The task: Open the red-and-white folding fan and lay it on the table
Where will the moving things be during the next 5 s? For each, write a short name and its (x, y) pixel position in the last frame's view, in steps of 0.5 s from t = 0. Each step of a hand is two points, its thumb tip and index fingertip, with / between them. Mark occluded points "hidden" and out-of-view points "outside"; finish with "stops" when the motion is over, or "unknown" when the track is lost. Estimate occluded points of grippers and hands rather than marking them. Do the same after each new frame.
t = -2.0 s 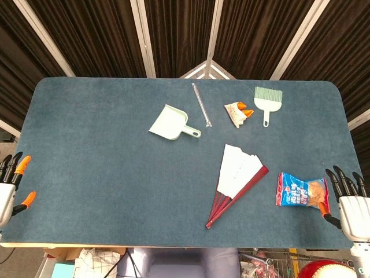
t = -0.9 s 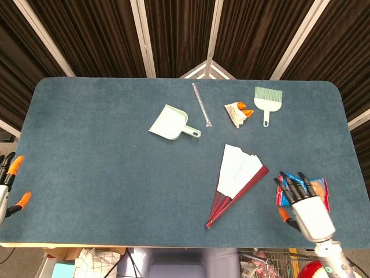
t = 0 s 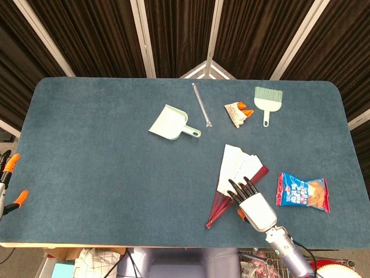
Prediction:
red-and-white folding fan: (236, 177) (236, 177) (236, 177) (236, 177) (236, 179) (239, 181) (240, 181) (224, 182) (195, 180) (150, 197) (127, 203)
left hand: (27, 191)/(18, 155) (28, 191)/(21, 155) (31, 191)/(25, 155) (32, 190)/(26, 155) (32, 191)/(27, 155) (32, 191)/(27, 155) (33, 191)/(27, 155) (34, 191)/(27, 155) (40, 190)/(32, 154) (57, 190)/(50, 155) (90, 204)/(92, 169)
right hand: (239, 210)/(228, 192) (238, 208)/(230, 192) (238, 207)/(231, 193) (236, 207)/(230, 195) (234, 207)/(230, 197) (235, 207)/(231, 197) (235, 202)/(232, 193) (220, 184)/(221, 178) (191, 181)/(193, 176) (144, 202)/(143, 195) (117, 211)/(114, 202)

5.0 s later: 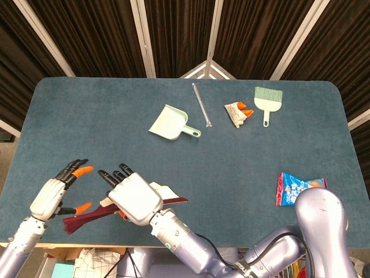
red-and-white folding fan: (127, 203) (124, 203) (128, 202) (129, 205) (130, 207) (131, 206) (134, 202) (136, 194) (142, 180) (154, 170) (176, 159)
left hand: (90, 204)/(92, 169) (104, 213)/(109, 183) (107, 208)/(110, 187) (111, 206)/(114, 189) (116, 207)/(120, 194) (118, 208)/(122, 196) (116, 206)/(119, 194) (110, 202)/(112, 190) (103, 192)/(104, 183) (103, 183)/(103, 175) (108, 176)/(108, 169)
right hand: (117, 211)/(114, 202) (115, 209)/(112, 200) (119, 209)/(116, 200) (119, 210)/(116, 202) (121, 213)/(117, 204) (123, 213)/(120, 204) (127, 213)/(124, 204) (141, 204)/(138, 195) (164, 187)/(163, 179) (186, 177)/(187, 171) (209, 173)/(211, 167)

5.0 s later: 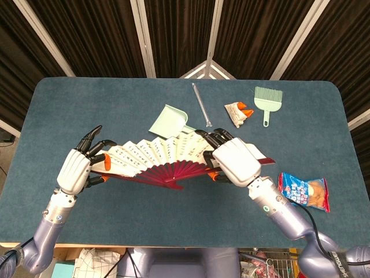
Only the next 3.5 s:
red-and-white folding fan: (176, 159) (185, 158) (193, 153) (199, 154) (202, 163) (211, 175) stops
left hand: (108, 176)/(108, 169) (112, 175)/(112, 169) (123, 175)/(123, 169) (126, 173)/(127, 164) (128, 173)/(134, 145) (112, 170)/(113, 141) (73, 168)/(66, 134) (34, 184)/(28, 150)
right hand: (209, 173)/(211, 167) (220, 171)/(223, 166) (229, 169)/(232, 163) (239, 166)/(242, 162) (251, 180)/(231, 144) (262, 180)/(242, 147) (273, 179)/(258, 149) (286, 202)/(281, 162)

